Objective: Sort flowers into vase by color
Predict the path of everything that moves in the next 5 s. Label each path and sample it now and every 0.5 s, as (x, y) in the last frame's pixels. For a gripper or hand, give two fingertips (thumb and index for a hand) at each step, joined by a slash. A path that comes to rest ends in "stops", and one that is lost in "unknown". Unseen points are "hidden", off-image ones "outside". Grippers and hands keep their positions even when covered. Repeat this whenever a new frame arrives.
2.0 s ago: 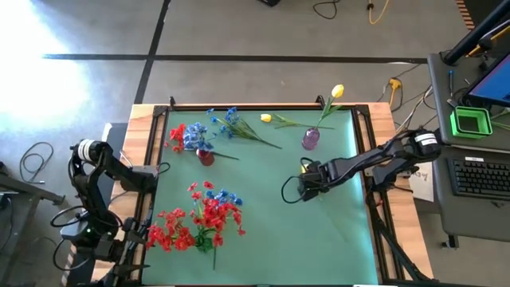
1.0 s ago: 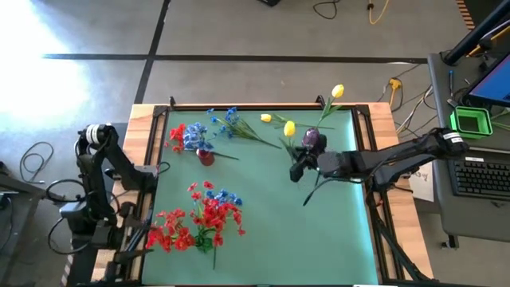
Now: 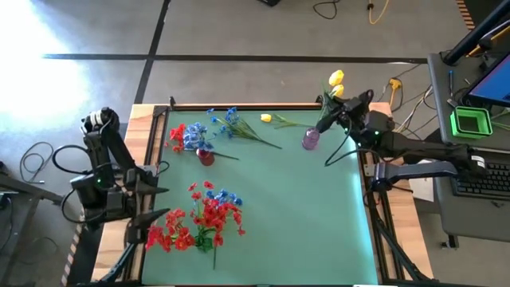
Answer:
yellow tulip: (328, 98) (327, 100) (325, 104) (323, 107) stops
robot's left gripper: (168, 191)/(169, 208) (170, 181)/(172, 198) (169, 176)/(171, 193) (171, 166)/(174, 183) (171, 141)/(178, 154) (168, 136)/(175, 150) stops
robot's right gripper: (324, 92)/(324, 92) (324, 96)/(324, 96) (325, 101)/(329, 99) (323, 108)/(334, 103) (315, 121)/(325, 116) (307, 146)/(314, 142) (282, 155)/(289, 148) (264, 147)/(270, 138) (256, 144)/(262, 132) (254, 142)/(260, 131) (257, 142)/(259, 138)

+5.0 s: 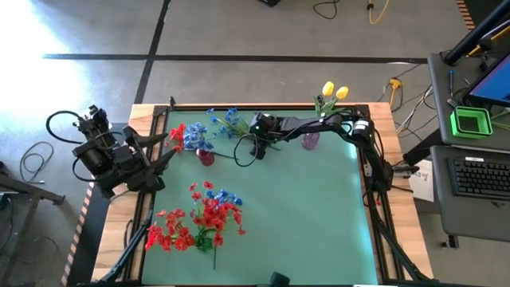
blue flower bunch: (239, 129) (249, 137) (259, 145) (259, 145) (259, 145) (254, 138) (243, 124) (236, 114) (230, 106) (234, 99) (248, 91)
robot's left gripper: (167, 135)/(175, 149) (167, 135)/(175, 149) (167, 135)/(175, 149) (167, 135)/(175, 149) (167, 135)/(175, 149) (167, 135)/(175, 149) (167, 134)/(174, 148) (166, 133)/(174, 147) (166, 133)/(173, 147) (165, 133)/(173, 147) (173, 153)/(178, 170)
robot's right gripper: (257, 142)/(259, 138) (274, 151)/(275, 150) (276, 168)/(280, 161) (262, 160)/(269, 148) (262, 155)/(267, 147) (262, 146)/(262, 146) (248, 133)/(248, 133) (241, 122)/(241, 122) (227, 119)/(227, 118) (231, 117)/(231, 116) (244, 109)/(244, 109)

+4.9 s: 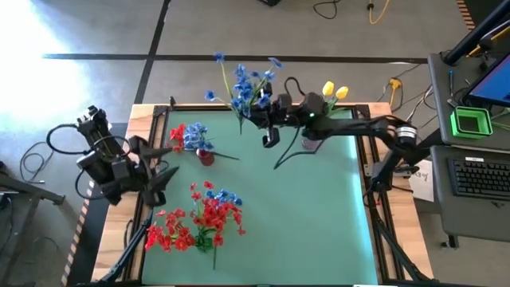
blue flower bunch: (244, 91) (265, 89) (277, 123) (289, 142) (287, 139) (278, 137) (277, 134) (288, 130) (278, 108) (264, 90) (258, 93)
robot's left gripper: (172, 149)/(177, 166) (192, 165)/(196, 182) (225, 176)/(226, 195) (246, 155)/(248, 173) (255, 153)/(257, 167) (254, 160)/(254, 160) (249, 154)/(249, 154) (246, 150)/(246, 150) (228, 136)/(232, 148) (192, 123)/(196, 137) (187, 139)/(188, 150)
robot's right gripper: (240, 111)/(240, 111) (259, 112)/(258, 112) (263, 147)/(263, 146) (272, 158)/(272, 157) (264, 155)/(264, 155) (255, 155)/(255, 154) (247, 150)/(247, 140) (247, 145)/(247, 142) (247, 125)/(247, 124) (242, 105)/(242, 105) (236, 110)/(236, 110)

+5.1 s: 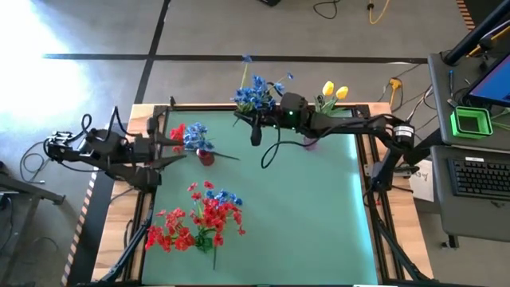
blue flower bunch: (257, 94) (254, 98) (246, 107) (236, 119) (232, 122) (231, 124) (230, 122) (226, 121) (219, 120) stops
robot's left gripper: (185, 144)/(186, 154) (176, 142)/(176, 150) (163, 131)/(164, 139) (161, 130)/(162, 138) (163, 132)/(165, 140) (166, 134)/(167, 142) stops
robot's right gripper: (235, 112)/(235, 112) (232, 116)/(232, 116) (223, 129)/(223, 129) (213, 136)/(213, 135) (208, 138)/(208, 138) (208, 138)/(208, 138) (209, 137)/(209, 137) (208, 135)/(208, 135) (205, 135)/(205, 135) (205, 137)/(205, 136) (205, 140)/(205, 137)

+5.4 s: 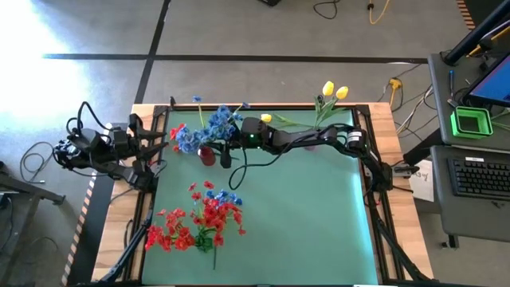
blue flower bunch: (219, 125) (216, 127) (215, 128) (212, 130) (211, 130) (210, 130) (209, 131) (208, 131) (205, 132) stops
blue flower bunch: (191, 142) (192, 132) (194, 129) (193, 128) stops
robot's right gripper: (204, 143)/(204, 139) (204, 142)/(204, 141) (204, 143)/(205, 142) (206, 147)/(207, 139) (207, 145)/(208, 137) (207, 140)/(207, 140) (207, 142)/(207, 142) (207, 145)/(207, 144) (207, 149)/(208, 144) (215, 154)/(217, 142) (226, 146)/(228, 134)

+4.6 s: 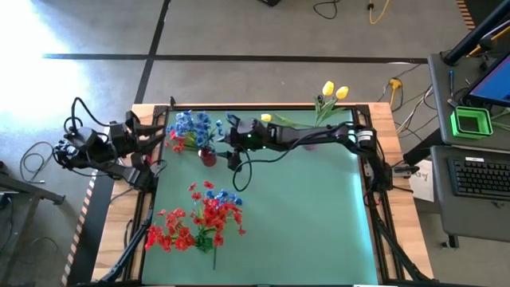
human hand: outside outside outside outside outside outside (290, 285)/(301, 280) (289, 285)/(301, 276) (288, 284)/(300, 267) stops
robot's right gripper: (217, 154)/(219, 142) (227, 143)/(229, 131) (240, 131)/(243, 120) (245, 127)/(249, 117) (263, 131)/(267, 121) (262, 116)/(266, 106) (268, 114)/(270, 104) (271, 126)/(273, 116) (274, 124)/(277, 115) (275, 125)/(277, 117) (272, 126)/(273, 122)

